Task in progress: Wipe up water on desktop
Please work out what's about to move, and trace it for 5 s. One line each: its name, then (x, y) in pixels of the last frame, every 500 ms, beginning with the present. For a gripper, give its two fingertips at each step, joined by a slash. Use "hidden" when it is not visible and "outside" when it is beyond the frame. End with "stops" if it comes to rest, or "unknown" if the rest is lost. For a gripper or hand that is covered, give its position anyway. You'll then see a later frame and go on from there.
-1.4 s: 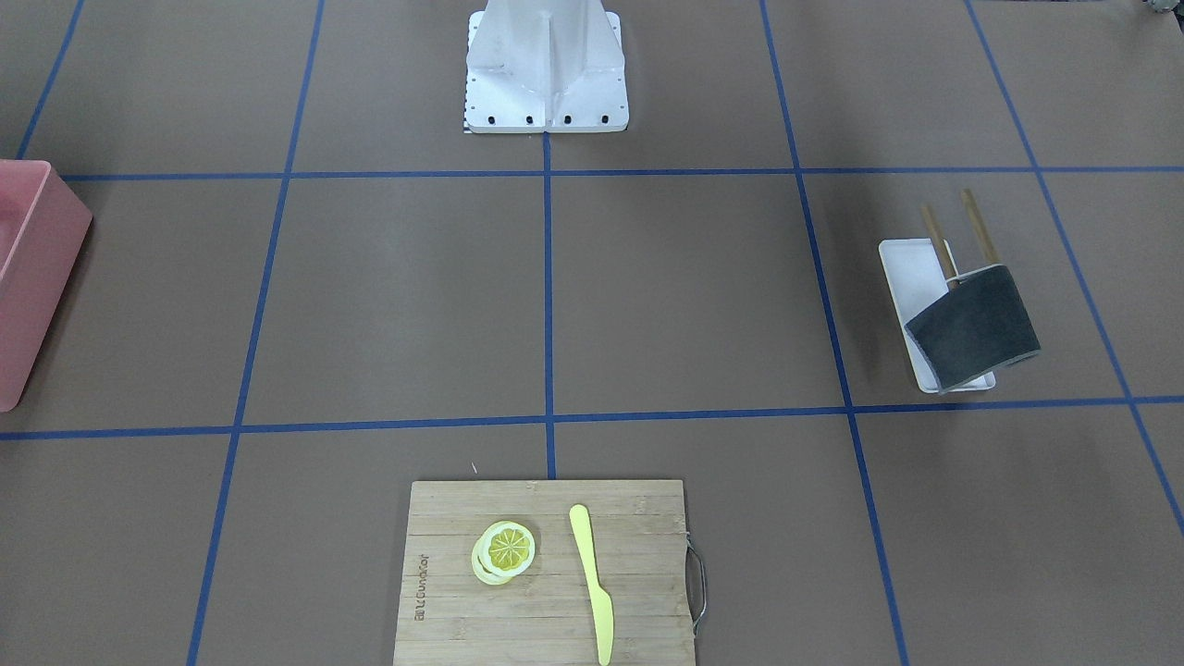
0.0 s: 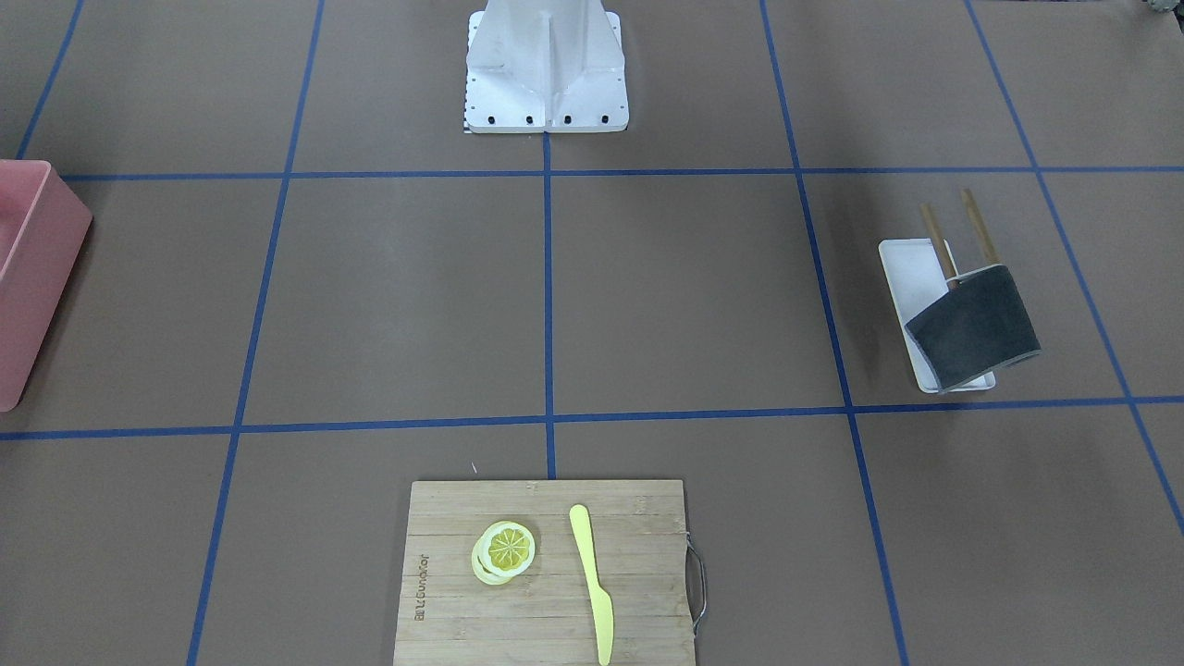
robot's left gripper: outside outside outside outside outside (1124, 278)/(1070, 280) (1056, 294)/(1003, 297) (1043, 301)/(998, 305) (1030, 307)/(1001, 310) (1010, 309)/(1006, 309) (1011, 304)/(1009, 304)

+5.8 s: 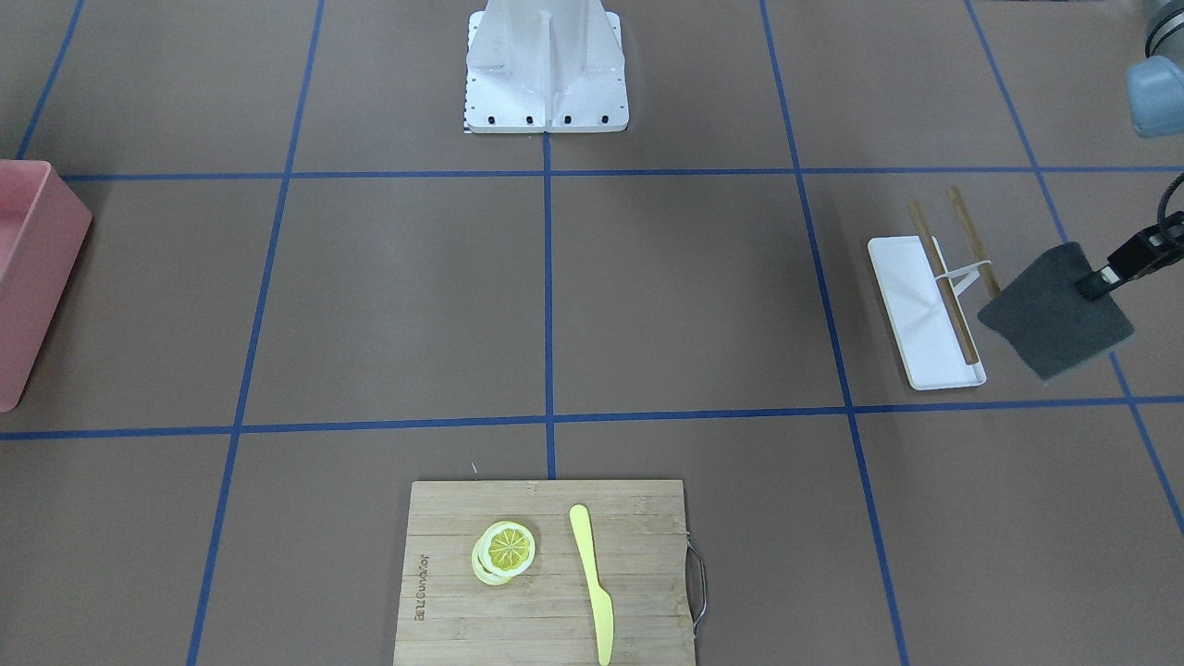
dark grey cloth: (1056, 311) (921, 330) (789, 346) (689, 319) (595, 292) (538, 261) (519, 250) (513, 245) (514, 243) (505, 240) (433, 268)
robot's left gripper: (1084, 294)/(1083, 294) (975, 320)/(974, 322) (810, 329)/(809, 331) (683, 306)/(681, 308) (606, 271)/(605, 273) (547, 246)/(546, 247) (520, 225)/(519, 227) (520, 226)/(518, 228) (521, 228)/(520, 230) (545, 230)/(523, 253) (630, 246)/(595, 294)
robot's right gripper: outside outside (18, 290)/outside (261, 274)/(184, 329) (453, 228)/(395, 283) (503, 199)/(453, 254) (514, 193)/(466, 248) (513, 207)/(485, 240) (502, 223)/(501, 224) (500, 222)/(499, 224) (434, 251)/(432, 253)

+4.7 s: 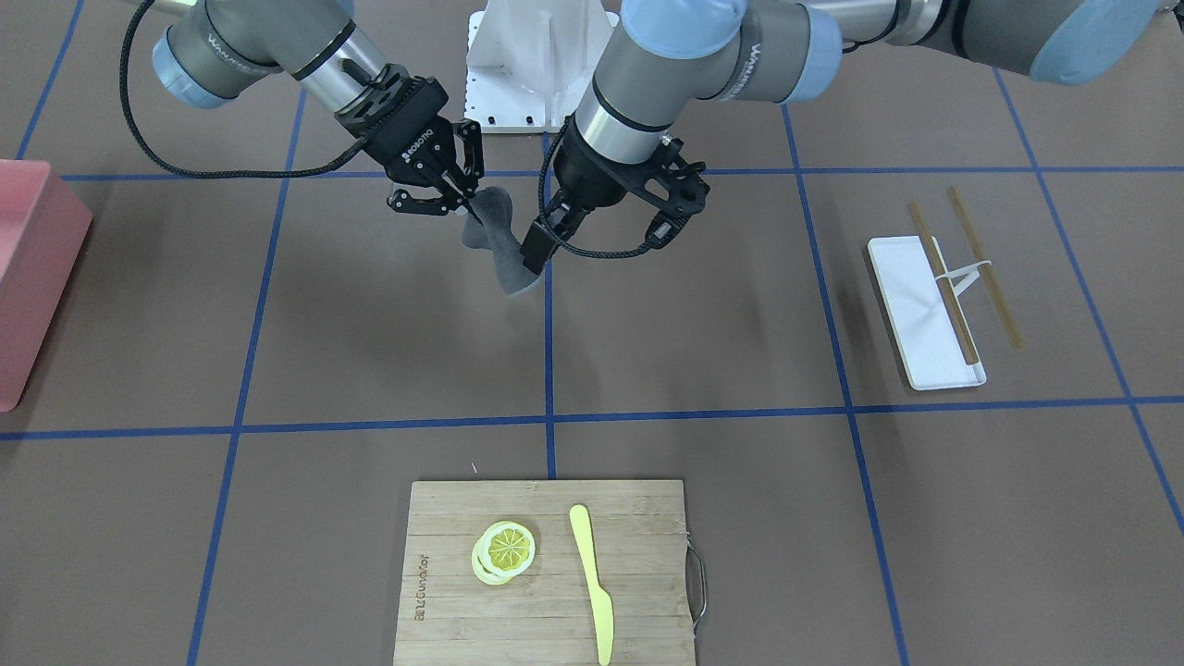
dark grey cloth: (500, 239) (391, 287) (344, 306) (304, 321) (265, 336) (315, 284) (380, 221) (323, 266) (256, 319) (210, 359) (271, 328)
robot's left gripper: (574, 235)/(542, 270) (670, 254)/(632, 302) (814, 249)/(766, 289) (912, 248)/(859, 282) (964, 261)/(907, 294) (977, 266)/(916, 298) (991, 266)/(925, 295) stops
robot's right gripper: (489, 226)/(487, 227) (387, 272)/(385, 273) (263, 310)/(261, 311) (202, 326)/(201, 327) (282, 320)/(280, 321) (359, 264)/(358, 265) (415, 192)/(414, 193) (363, 251)/(361, 252) (260, 330)/(258, 332) (189, 377)/(187, 378) (267, 333)/(265, 335)

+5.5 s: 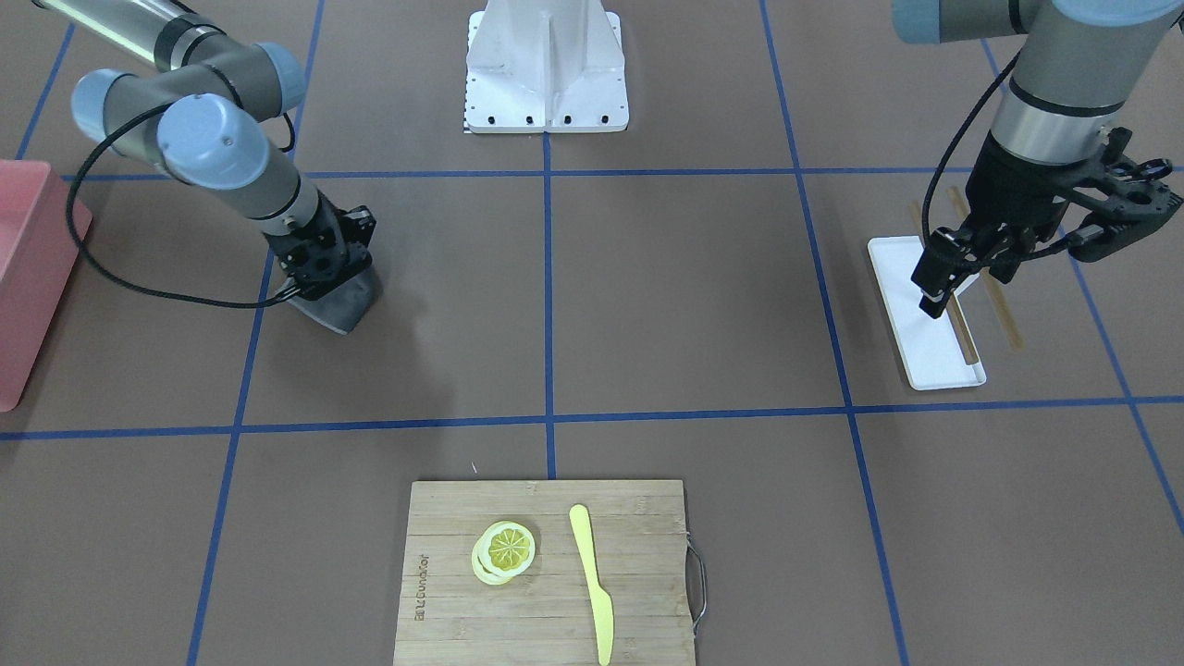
dark grey cloth: (335, 296) (368, 287) (366, 300) (294, 357) (180, 384) (7, 370) hidden hidden (2, 248) stops
robot's left gripper: (997, 281)/(932, 313) (1001, 285)/(935, 317) (996, 285)/(930, 316) (994, 285)/(928, 316) (996, 286)/(931, 317) (996, 284)/(931, 316) (997, 284)/(932, 316) (997, 283)/(932, 315) (999, 281)/(934, 313) (1031, 280)/(960, 309) (1182, 248)/(1096, 265)
robot's right gripper: (379, 258)/(377, 259) (430, 232)/(428, 233) (365, 304)/(363, 305) (280, 364)/(279, 365) (175, 386)/(173, 387) outside outside outside outside outside outside

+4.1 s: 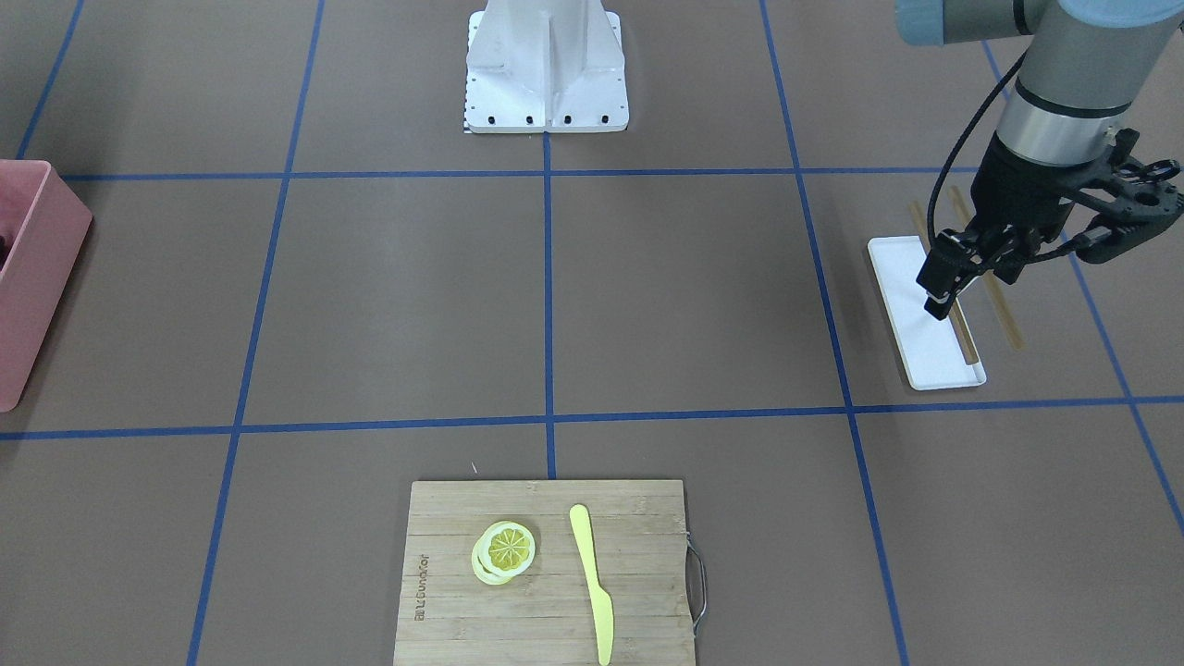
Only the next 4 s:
robot's left gripper: (1001, 281)/(936, 313) (1075, 275)/(996, 301) outside/(1132, 254) outside outside outside stops

